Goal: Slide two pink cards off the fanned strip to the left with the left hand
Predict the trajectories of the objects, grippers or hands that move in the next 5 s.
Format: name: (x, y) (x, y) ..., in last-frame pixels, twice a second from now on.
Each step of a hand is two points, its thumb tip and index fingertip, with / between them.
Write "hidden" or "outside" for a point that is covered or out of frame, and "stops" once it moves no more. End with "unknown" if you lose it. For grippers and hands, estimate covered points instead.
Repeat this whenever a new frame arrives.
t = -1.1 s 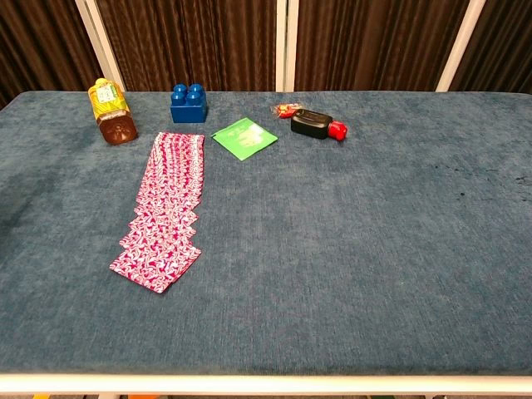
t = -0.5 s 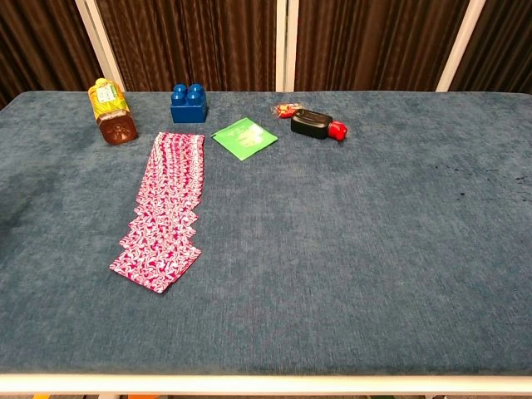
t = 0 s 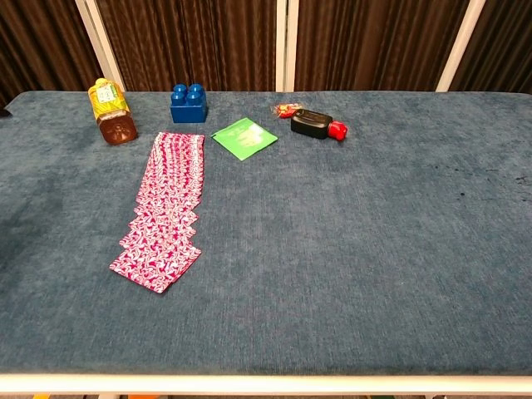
pink patterned card: (150, 264) (150, 264) (150, 264) (148, 265) (138, 263) (107, 253) (98, 249) (98, 249) (98, 249) (96, 246) (76, 226)
left robot hand: (0, 170)/(12, 115) (0, 266)/(83, 206) (21, 303)/(117, 250) (42, 311)/(138, 259) (43, 312)/(138, 262) (13, 296)/(103, 247) (0, 271)/(77, 224) (0, 285)/(91, 233) (15, 297)/(109, 235) (4, 303)/(98, 244) (0, 278)/(76, 226)

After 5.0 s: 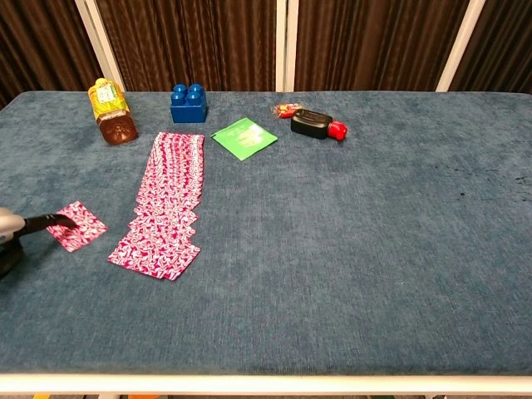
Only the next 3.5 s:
pink patterned card: (76, 226) (55, 209) stops
pink patterned card: (145, 254) (145, 254) (145, 254) (145, 254) (127, 254) (95, 255) (59, 255) (36, 255)
left robot hand: (0, 278)/(76, 226) (0, 239)/(56, 191) (18, 303)/(114, 239) (54, 307)/(144, 247) (40, 314)/(132, 253) (8, 313)/(99, 253) (0, 304)/(61, 251) (0, 304)/(37, 251)

